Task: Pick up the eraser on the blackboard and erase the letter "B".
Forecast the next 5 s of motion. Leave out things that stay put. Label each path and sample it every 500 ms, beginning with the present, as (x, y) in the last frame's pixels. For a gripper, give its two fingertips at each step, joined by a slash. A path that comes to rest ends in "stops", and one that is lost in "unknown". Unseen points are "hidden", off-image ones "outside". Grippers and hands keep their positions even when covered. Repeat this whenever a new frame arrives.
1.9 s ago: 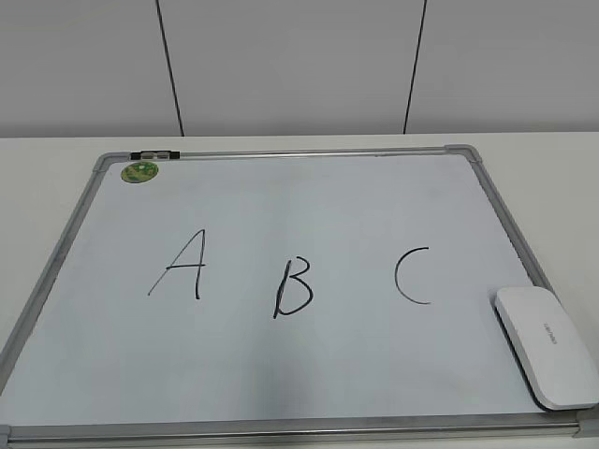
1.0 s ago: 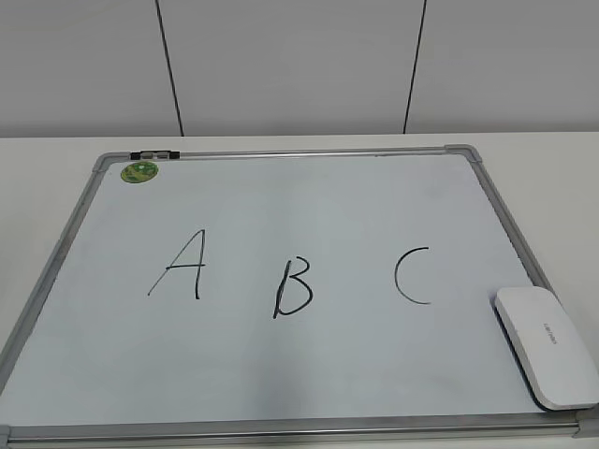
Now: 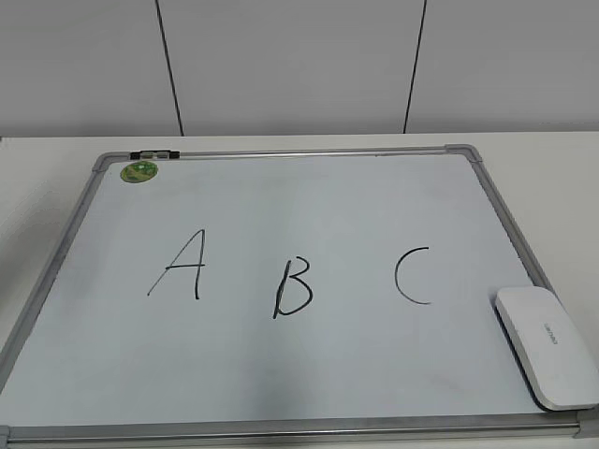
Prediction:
left gripper: outside (2, 224)/(31, 225) (22, 231)/(50, 229) (21, 253)/(49, 251) (30, 260)/(55, 257) (37, 259)/(56, 257) (47, 259)/(57, 257) stops

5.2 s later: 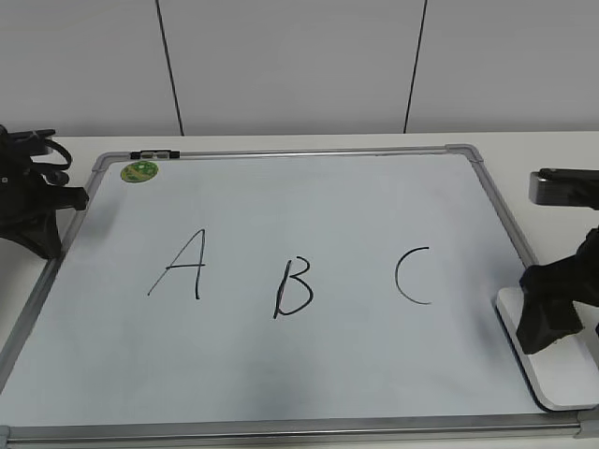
white whiteboard eraser: (548, 347) (548, 347) (548, 347) (548, 347) (548, 347) (548, 347) (548, 347) (550, 342) (503, 309) (428, 261) (377, 257)
right gripper: (526, 353)/(597, 348) (514, 342)/(593, 340) (514, 343)/(591, 340) (512, 349)/(587, 346) (512, 351)/(586, 345) (513, 354)/(587, 346) (513, 354)/(587, 346) (514, 348)/(589, 341) (468, 316)/(538, 303) (395, 269)/(455, 250) (346, 267)/(401, 246)

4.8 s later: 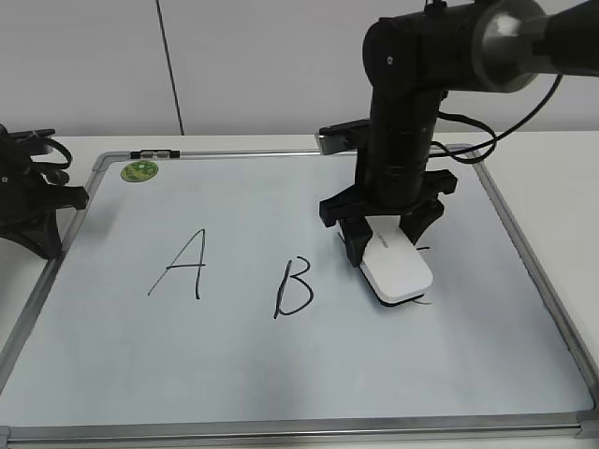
white whiteboard eraser: (386, 255) (358, 262) (350, 278) (324, 296) (298, 314) (277, 328) (278, 328) (284, 323) (316, 297) (339, 281) (389, 261)
right gripper: (355, 266)/(410, 244) (328, 271)/(383, 250) (319, 286)/(374, 267) (293, 307)/(348, 282) (267, 328)/(322, 297) (246, 345)/(301, 309) (247, 345)/(302, 309) (253, 338)/(309, 304) (285, 310)/(341, 283) (309, 292)/(363, 267) (360, 269)/(416, 250)

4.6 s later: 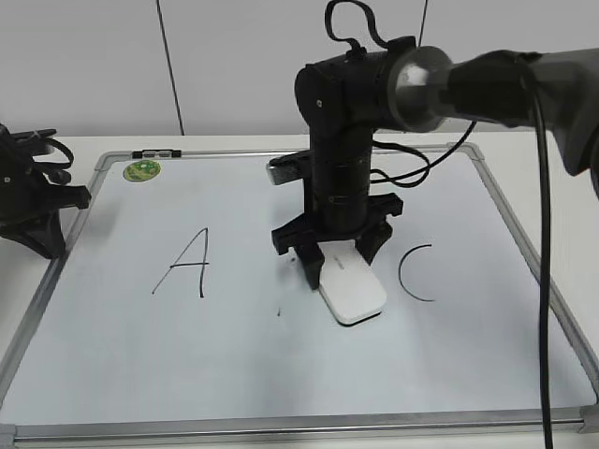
white whiteboard eraser: (343, 278) (401, 257) (458, 236) (504, 220) (503, 223) (502, 227) stops
left gripper: (51, 259)/(61, 257) (51, 259)/(61, 257) (51, 259)/(61, 257) (51, 259)/(61, 257) (51, 259)/(61, 257) (51, 259)/(61, 257) (51, 259)/(61, 257) (42, 254)/(62, 251) (32, 238)/(58, 234) (31, 191)/(38, 189) (10, 177)/(18, 175)
right gripper: (314, 288)/(368, 264) (372, 264)/(428, 246) (430, 241)/(488, 228) (476, 223)/(535, 215) (474, 227)/(533, 219) (472, 231)/(531, 222) (472, 232)/(530, 224) (471, 213)/(530, 208) (476, 187)/(537, 185) (499, 162)/(559, 163) (516, 168)/(581, 170)

